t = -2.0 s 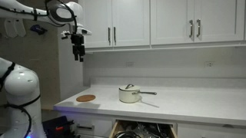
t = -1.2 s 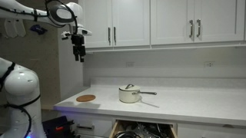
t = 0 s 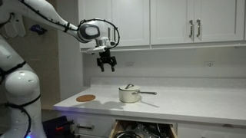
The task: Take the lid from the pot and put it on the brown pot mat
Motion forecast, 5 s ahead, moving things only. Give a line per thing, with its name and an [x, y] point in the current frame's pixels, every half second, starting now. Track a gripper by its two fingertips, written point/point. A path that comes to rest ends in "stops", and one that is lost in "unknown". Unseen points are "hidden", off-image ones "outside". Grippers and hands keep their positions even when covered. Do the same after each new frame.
gripper: [113, 71]/[103, 72] [123, 73]/[114, 73] [129, 74]/[120, 75] [133, 76]/[124, 77] [133, 79]/[124, 79] [134, 82]/[126, 82] [135, 84]/[127, 84] [135, 84]/[127, 85] [134, 85]/[130, 85] stops

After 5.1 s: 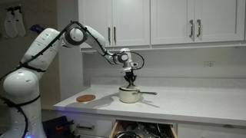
cream pot lid with metal handle: [130, 87] [130, 82] [123, 80] [113, 80] [105, 82] [100, 84] [94, 85] [86, 86] [80, 89] [80, 91] [82, 94]
gripper: [133, 85]/[131, 85] [132, 80]/[130, 80] [125, 78]/[123, 78] [115, 79]/[113, 79] [107, 81]/[105, 81] [102, 82]/[100, 82] [96, 83]/[94, 83] [88, 84]/[85, 84] [83, 85]/[80, 85] [81, 87]/[78, 87] [84, 91]/[81, 92]

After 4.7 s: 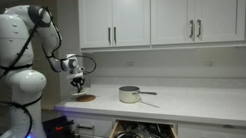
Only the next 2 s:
cream pot lid with metal handle: [80, 92] [82, 95] [84, 97] stops
gripper: [82, 89]/[79, 89] [84, 92]/[82, 92] [85, 94]/[83, 94] [89, 92]/[85, 93] [92, 89]/[84, 90]

